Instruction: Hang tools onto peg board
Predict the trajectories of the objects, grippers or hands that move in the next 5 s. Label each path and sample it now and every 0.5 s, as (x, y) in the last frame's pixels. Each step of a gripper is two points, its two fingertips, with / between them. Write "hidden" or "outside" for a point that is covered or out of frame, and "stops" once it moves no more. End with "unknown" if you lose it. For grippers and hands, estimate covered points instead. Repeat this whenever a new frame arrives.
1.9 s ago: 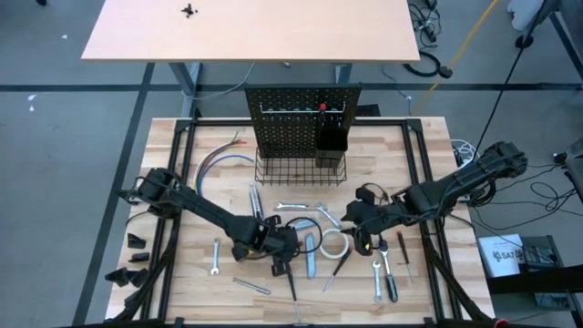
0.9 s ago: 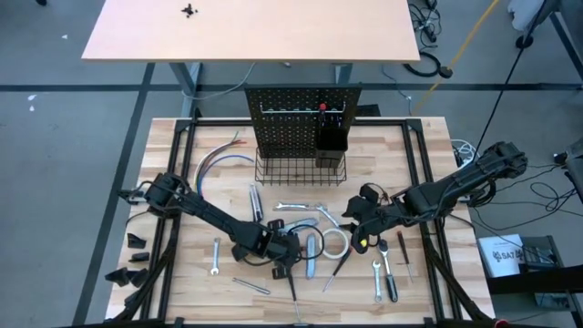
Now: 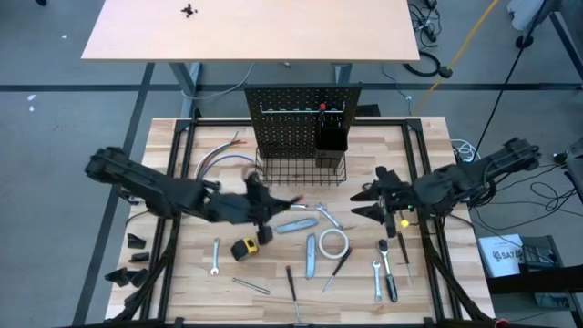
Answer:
black screwdriver with red cap: (282, 208) (262, 169) (270, 155) (277, 156) (285, 156) (288, 157) (288, 157) (285, 157) (283, 156) (281, 151) (283, 132)
robot's left gripper: (288, 204)/(289, 205) (265, 164)/(265, 165) (273, 151)/(273, 153) (282, 152)/(282, 154) (284, 152)/(284, 154) (290, 152)/(290, 154) (289, 149)/(290, 159) (287, 140)/(289, 149) (288, 143)/(289, 146) (281, 136)/(282, 139) (289, 117)/(291, 119)
robot's right gripper: (351, 211)/(351, 200) (340, 188)/(340, 175) (301, 171)/(302, 157) (284, 174)/(285, 161) (283, 165)/(283, 151) (278, 166)/(279, 156) (280, 162)/(280, 160) (280, 162)/(281, 160) (281, 159)/(281, 157) (293, 160)/(296, 146) (359, 140)/(366, 126)

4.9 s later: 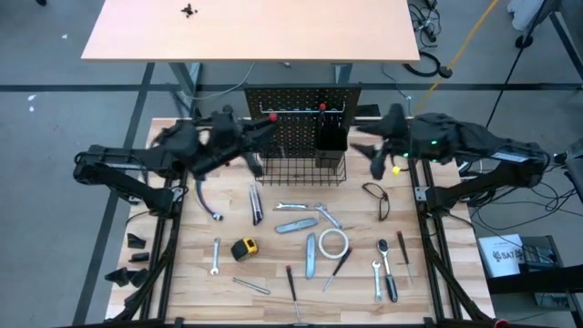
black screwdriver with red cap: (277, 134) (305, 122) (308, 119) (306, 118) (307, 116) (308, 113) (309, 114) (310, 121) stops
robot's left gripper: (279, 119)/(281, 121) (308, 106)/(310, 108) (310, 104)/(313, 105) (308, 102)/(310, 103) (308, 101)/(311, 102) (308, 97)/(311, 98) (310, 95)/(313, 97) (311, 97)/(320, 102) (308, 95)/(318, 101) (292, 106)/(303, 114) (268, 158)/(273, 169)
robot's right gripper: (350, 144)/(356, 130) (365, 140)/(374, 127) (366, 140)/(374, 127) (366, 140)/(374, 127) (366, 141)/(374, 127) (366, 141)/(374, 127) (366, 141)/(374, 127) (366, 141)/(374, 127) (366, 141)/(374, 127) (361, 153)/(366, 139) (341, 197)/(343, 182)

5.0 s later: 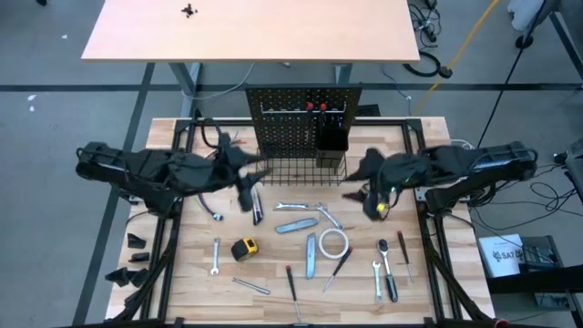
black screwdriver with red cap: (338, 269) (338, 269) (338, 269) (338, 269) hidden hidden hidden (340, 242) (334, 202) (324, 177) (312, 168)
robot's left gripper: (268, 158)/(273, 169) (250, 182)/(251, 194) (241, 189)/(240, 201) (243, 194)/(241, 206) (239, 189)/(238, 201) (234, 180)/(233, 192) (241, 187)/(238, 200) (248, 193)/(245, 205) (261, 183)/(260, 195) (292, 157)/(294, 167) (296, 145)/(299, 157)
robot's right gripper: (341, 197)/(343, 182) (343, 241)/(353, 235) (335, 265)/(347, 264) (334, 264)/(345, 265) (348, 262)/(353, 262) (358, 257)/(359, 257) (346, 262)/(347, 262) (340, 242)/(341, 241) (334, 202)/(335, 201) (320, 175)/(320, 173) (311, 164)/(311, 163)

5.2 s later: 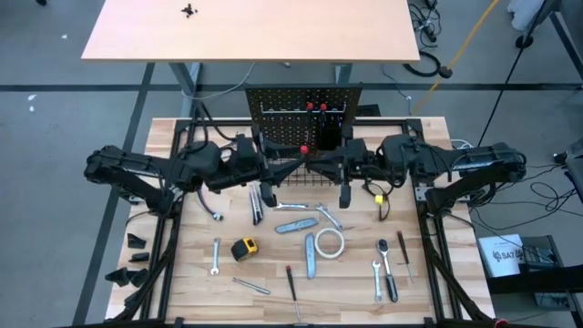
black screwdriver with red cap: (306, 166) (300, 169) (301, 167) (298, 163) (296, 145) (293, 128) (295, 125) stops
robot's left gripper: (301, 146)/(304, 158) (304, 148)/(306, 159) (304, 151)/(305, 155) (298, 144)/(298, 148) (272, 113)/(274, 116) (295, 107)/(297, 109) (295, 105)/(298, 107) (296, 103)/(299, 105) (297, 101)/(300, 102) (298, 98)/(302, 99) (297, 94)/(301, 96)
robot's right gripper: (306, 165)/(306, 164) (301, 168)/(301, 167) (301, 166)/(301, 165) (304, 166)/(305, 159) (338, 151)/(342, 139) (352, 142)/(357, 132) (355, 138)/(360, 128) stops

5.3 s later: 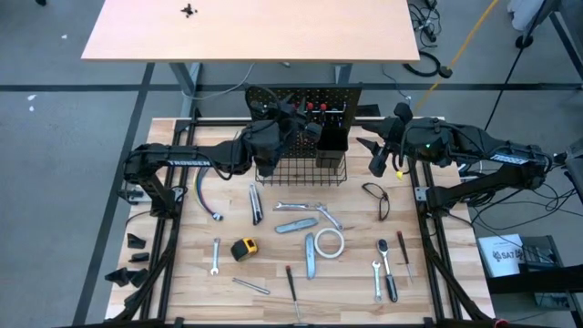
robot's left gripper: (293, 93)/(304, 97) (294, 96)/(306, 101) (278, 102)/(289, 111) (252, 149)/(256, 162) (240, 177)/(240, 191) (228, 183)/(226, 197) (238, 209)/(234, 221) (276, 249)/(270, 259) (289, 263)/(282, 271) (294, 269)/(285, 275) (291, 269)/(285, 272)
robot's right gripper: (357, 138)/(362, 128) (357, 138)/(362, 128) (350, 145)/(353, 134) (328, 178)/(329, 167) (305, 230)/(308, 221) (286, 263)/(291, 257) (281, 264)/(285, 256) (313, 237)/(316, 228) (337, 238)/(339, 228) stops

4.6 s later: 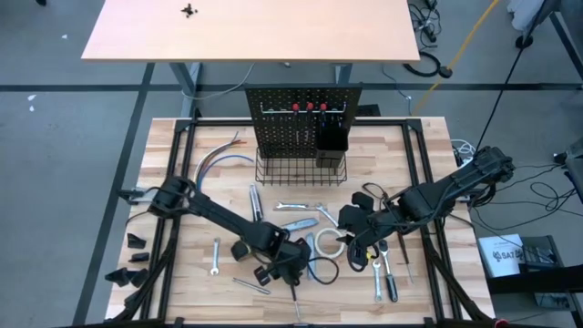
long black screwdriver with red cap: (293, 292) (294, 291) (298, 282) (295, 244) (288, 184) (282, 149) (284, 142) (296, 138) (300, 140) stops
robot's left gripper: (293, 269)/(285, 275) (290, 269)/(286, 272) (289, 262)/(287, 263) (289, 225)/(287, 227) (268, 160)/(268, 163) (258, 145)/(259, 150) (287, 157)/(288, 161) (291, 162)/(291, 166) (293, 162)/(294, 166) (292, 154)/(294, 161) (269, 150)/(271, 157)
robot's right gripper: (338, 239)/(339, 229) (338, 240)/(340, 229) (338, 239)/(340, 229) (342, 234)/(344, 224) (343, 204)/(340, 192) (325, 173)/(324, 157) (317, 160)/(315, 144) (298, 159)/(297, 142) (294, 150)/(294, 135) (293, 146)/(293, 143) (297, 152)/(297, 149)

